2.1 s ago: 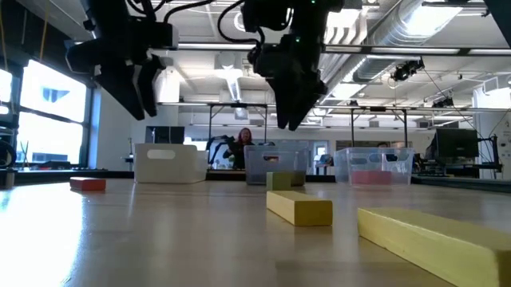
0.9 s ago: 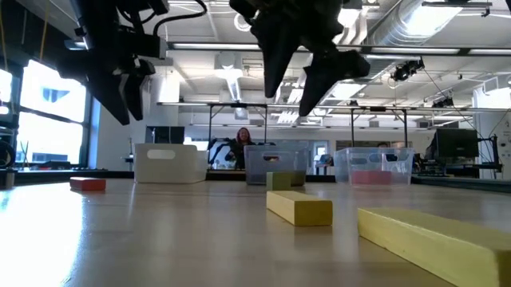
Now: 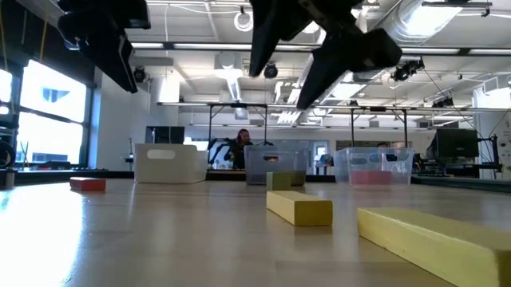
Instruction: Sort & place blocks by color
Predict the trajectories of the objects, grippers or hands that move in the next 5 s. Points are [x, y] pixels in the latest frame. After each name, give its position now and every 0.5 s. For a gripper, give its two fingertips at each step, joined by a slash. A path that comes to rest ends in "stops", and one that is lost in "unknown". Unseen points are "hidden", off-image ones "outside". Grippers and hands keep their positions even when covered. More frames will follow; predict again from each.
yellow block: [299, 207] [299, 207] [299, 207] [313, 206] [303, 186] [271, 139] [266, 114] [273, 123] [276, 134] [276, 138] hidden
robot's left gripper: [136, 90]/[132, 90] [136, 90]/[133, 89] [136, 90]/[132, 90] [136, 90]/[132, 90] [131, 93]/[124, 91] [110, 93]/[98, 88] [88, 102]/[74, 95] [68, 97]/[45, 85] [49, 92]/[21, 76] [31, 91]/outside outside
robot's right gripper: [256, 78]/[298, 106] [258, 142]/[304, 162] [268, 201]/[314, 210] [295, 214]/[315, 215] [276, 188]/[290, 189] [253, 137]/[262, 137] [248, 106]/[254, 105] [269, 125]/[274, 124] [268, 133]/[274, 132] [266, 137]/[272, 137] [266, 138]/[275, 137]

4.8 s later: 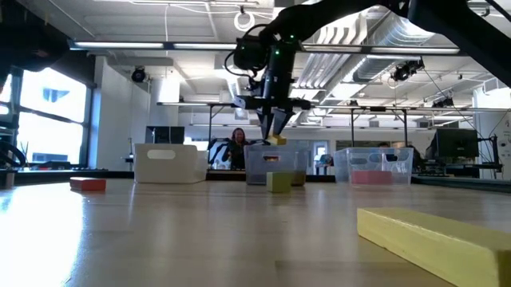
green cube: hidden hidden hidden hidden hidden hidden hidden [75, 121] [139, 110] [162, 116] [170, 126]
robot's left gripper: [4, 101]/outside outside outside outside outside outside outside [83, 141]/[59, 141] [151, 115]/[142, 116] [172, 107]/[171, 108] [165, 122]/[167, 123]
robot's right gripper: [266, 139]/[273, 138] [264, 138]/[275, 137] [250, 117]/[262, 119] [232, 77]/[244, 81] [229, 71]/[241, 76] [229, 71]/[241, 76] [240, 77]/[251, 80] [256, 83]/[266, 84] [275, 81]/[283, 79] [273, 74]/[280, 70] [306, 117]/[308, 109]

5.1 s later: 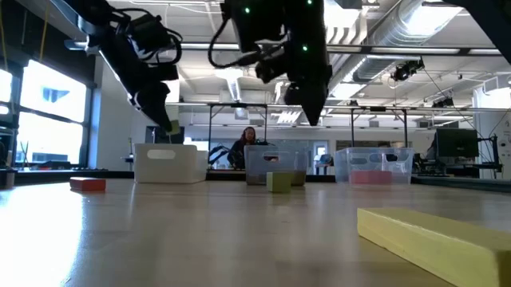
green cube: [172, 128] [167, 142] [166, 145] [166, 145] [166, 145] hidden hidden hidden hidden hidden hidden
robot's left gripper: [164, 125]/[167, 126] [159, 141]/[161, 143] [158, 143]/[161, 145] [158, 143]/[161, 145] [158, 143]/[161, 145] [161, 133]/[167, 135] [174, 118]/[177, 116] [180, 113]/[179, 110] stops
robot's right gripper: [314, 124]/[316, 115] [348, 127]/[349, 116] [372, 142]/[375, 132] [390, 145]/[396, 135] [390, 146]/[398, 137] [390, 151]/[399, 144] [450, 154]/[457, 148] outside outside outside outside

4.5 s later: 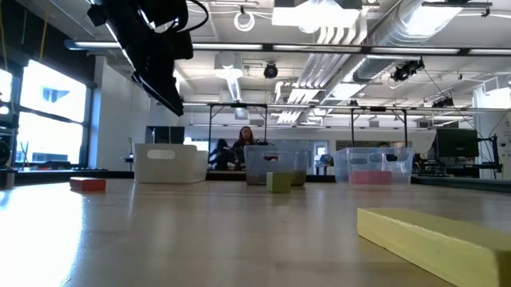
red block: hidden hidden hidden hidden hidden [398, 146] [376, 132] [375, 120] [380, 124] [378, 132] [375, 141]
robot's left gripper: [181, 112]/[181, 108] [181, 112]/[182, 108] [181, 112]/[182, 108] [181, 112]/[182, 108] [181, 112]/[181, 109] [182, 112]/[180, 109] [192, 105]/[191, 102] [211, 91]/[210, 88] [228, 67]/[229, 65] [236, 94]/[235, 91] [256, 129]/[257, 128]
robot's right gripper: outside outside outside outside outside [430, 163]/[433, 159] [367, 136]/[375, 133] [365, 116]/[373, 114] [375, 126]/[383, 124] [367, 137]/[374, 134] [372, 148]/[378, 145]

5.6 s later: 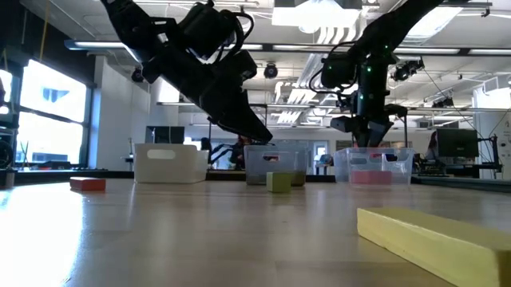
red block: [371, 153] [381, 177] stops
green cube: [279, 182] [279, 182] [279, 182] [279, 182] [279, 182] [280, 182] [275, 173] [252, 147] [214, 124] [184, 129] [175, 142]
robot's left gripper: [266, 138]/[269, 138] [268, 135]/[272, 134] [268, 134]/[274, 132] [271, 146]/[277, 146] [272, 172]/[279, 175] [277, 181]/[283, 185] [277, 180]/[280, 182] [251, 145]/[253, 146] [208, 117]/[211, 119] [174, 125]/[177, 127] [166, 145]/[170, 146]
robot's right gripper: [363, 153]/[371, 150] [363, 153]/[373, 150] [355, 129]/[366, 128] [351, 121]/[362, 121] [351, 121]/[362, 121] [350, 121]/[361, 121] [344, 117]/[356, 118] [344, 111]/[356, 114] [344, 101]/[356, 105] [346, 95]/[359, 100] [347, 95]/[360, 100]

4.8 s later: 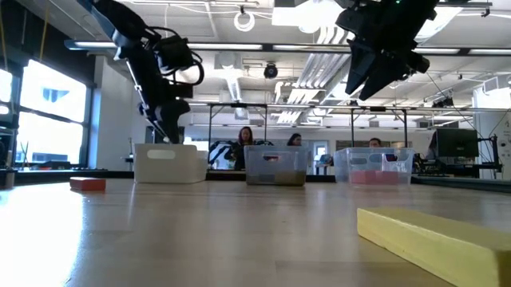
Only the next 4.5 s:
robot's left gripper: [170, 137]/[173, 139] [164, 150]/[168, 152] [154, 152]/[159, 156] [160, 140]/[166, 144] [154, 113]/[156, 114] [133, 97]/[122, 95] [135, 106]/[111, 105] [129, 122]/[100, 122] [109, 154]/[76, 155] [107, 170]/[74, 174]

